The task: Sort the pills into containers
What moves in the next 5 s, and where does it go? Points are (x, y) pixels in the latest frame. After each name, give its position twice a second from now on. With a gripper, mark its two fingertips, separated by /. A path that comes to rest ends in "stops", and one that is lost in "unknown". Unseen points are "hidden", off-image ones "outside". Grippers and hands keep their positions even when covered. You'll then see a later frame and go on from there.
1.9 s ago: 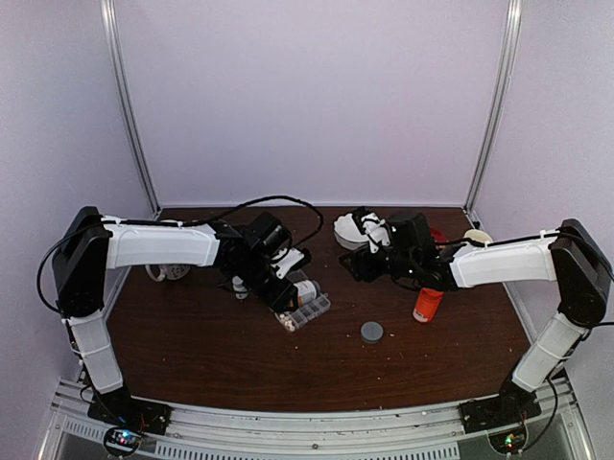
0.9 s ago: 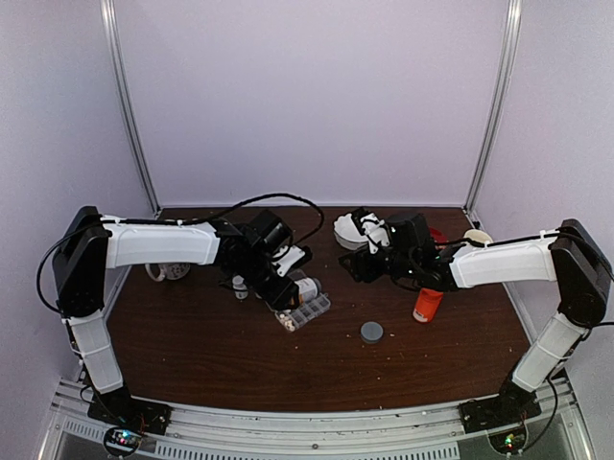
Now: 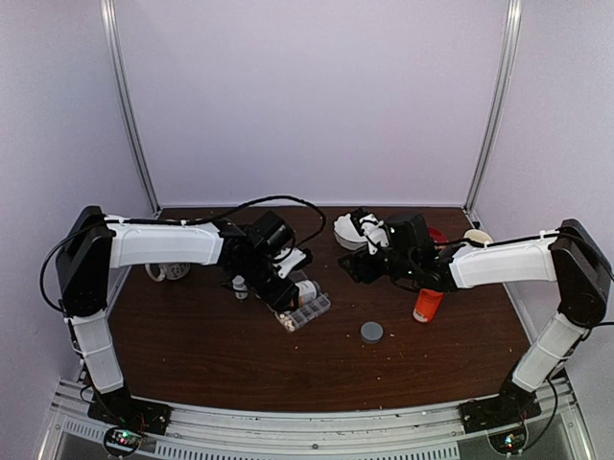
white and orange pill bottle: (298, 293) (299, 293) (300, 293) (294, 287) (286, 281) (280, 274) (278, 273) (281, 281) (287, 294) (289, 299) (291, 300)
robot's left gripper: (282, 297)/(296, 308) (282, 298)/(296, 309) (283, 296)/(297, 308) (280, 291)/(294, 303) (268, 286)/(282, 298) (263, 279)/(278, 291) (261, 277)/(276, 290) (265, 289)/(279, 301) (273, 297)/(287, 308) (272, 303)/(285, 314) (275, 302)/(289, 313)
robot's right gripper: (339, 262)/(358, 252) (339, 263)/(357, 252) (339, 263)/(357, 253) (335, 261)/(343, 257) (327, 281)/(329, 280) (329, 290)/(329, 290) (318, 299)/(318, 299) (330, 283)/(330, 283) (346, 261)/(346, 261) stops

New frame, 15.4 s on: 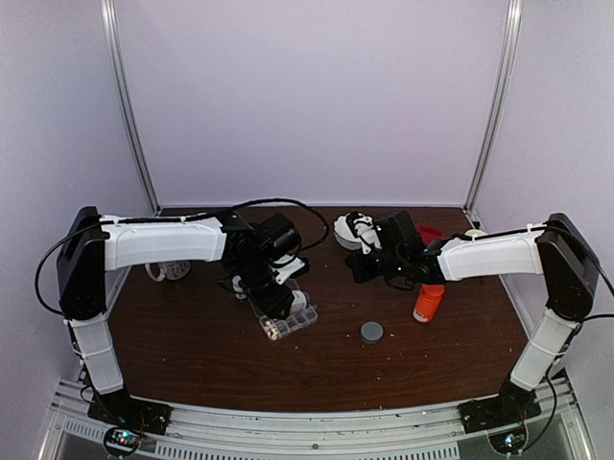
white and orange pill bottle: (293, 301) (293, 301) (290, 301) (291, 299) (293, 295) (292, 297) (292, 298) (291, 300) (288, 300) (282, 298) (277, 296)

